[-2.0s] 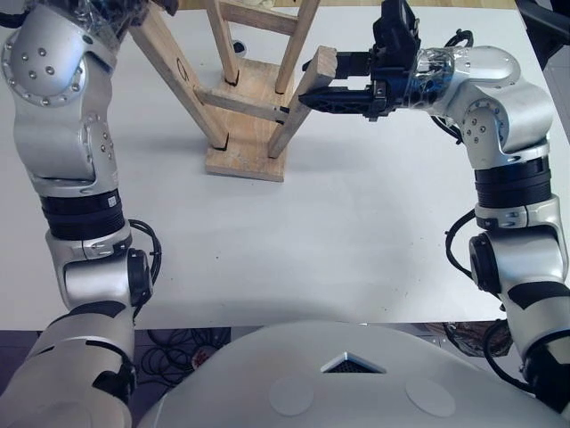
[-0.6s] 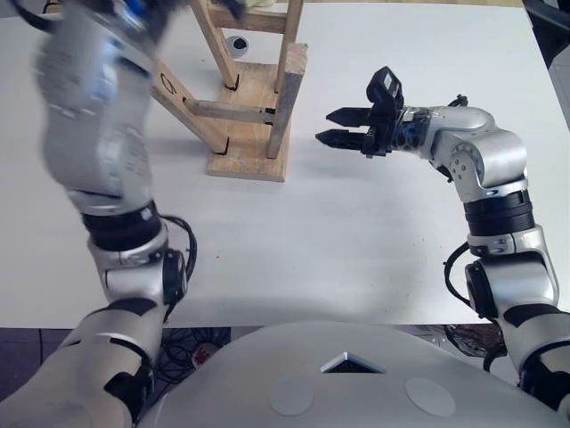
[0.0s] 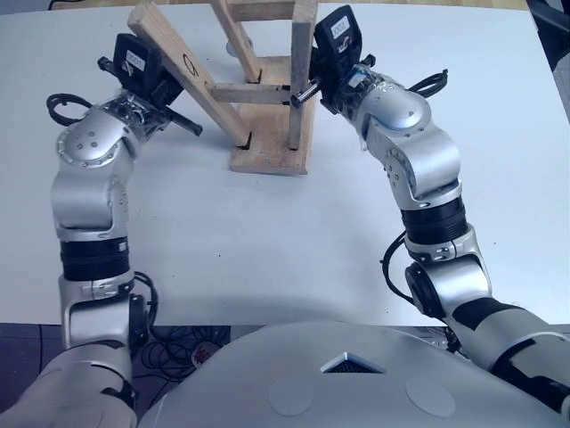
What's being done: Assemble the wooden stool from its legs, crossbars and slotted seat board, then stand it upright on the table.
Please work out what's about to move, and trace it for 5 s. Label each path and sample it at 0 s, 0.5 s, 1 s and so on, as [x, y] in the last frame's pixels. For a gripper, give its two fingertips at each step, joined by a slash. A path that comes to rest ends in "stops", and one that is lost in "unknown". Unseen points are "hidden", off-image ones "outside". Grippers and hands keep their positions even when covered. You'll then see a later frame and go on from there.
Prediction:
wooden stool: [251, 78] [275, 90] [285, 100] [285, 101] [282, 106] [281, 102] [280, 98] [279, 94] stops
left gripper: [181, 64]/[201, 78] [158, 43]/[181, 51] [145, 44]/[166, 49] [207, 2]/[211, 9] [230, 62]/[239, 68] [226, 60]/[234, 68] [221, 58]/[230, 68] [217, 56]/[225, 69] outside [173, 111]/[187, 128] [228, 135]/[237, 154]
right gripper: [301, 55]/[292, 78] [255, 86]/[242, 112] [259, 104]/[241, 128] [258, 159]/[245, 184] [259, 159]/[247, 182] [240, 151]/[227, 172] [220, 143]/[206, 162] [200, 136]/[186, 152] [219, 156]/[208, 184] [339, 152]/[320, 192] [344, 122]/[327, 154]

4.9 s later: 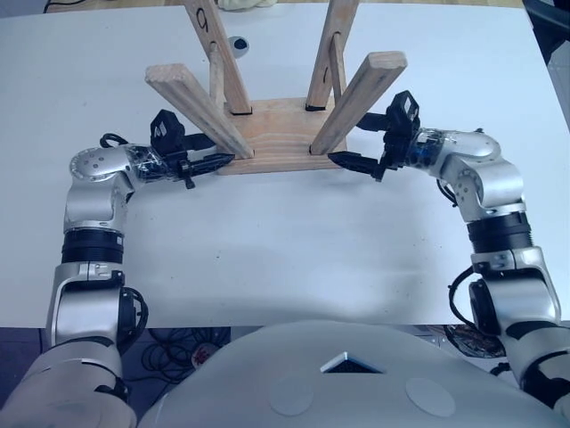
wooden stool: [279, 94] [285, 80] [282, 77] [283, 81] [283, 86] [288, 88] [298, 73] [296, 35] [298, 23] [305, 25] [306, 25]
left gripper: [226, 137]/[235, 157] [235, 128]/[243, 142] [229, 116]/[236, 119] [213, 93]/[220, 84] [164, 59]/[174, 56] [206, 101]/[216, 115] [209, 92]/[217, 104] [181, 17]/[188, 19] [202, 32]/[192, 24] [177, 86]/[179, 80] [194, 108]/[200, 102]
right gripper: [346, 120]/[328, 156] [338, 131]/[326, 146] [340, 121]/[336, 107] [342, 109]/[341, 81] [363, 97]/[360, 76] [351, 124]/[341, 140] [360, 126]/[353, 136] [394, 25]/[393, 25] [392, 3]/[399, 0] [448, 17]/[468, 0] [420, 88]/[423, 78]

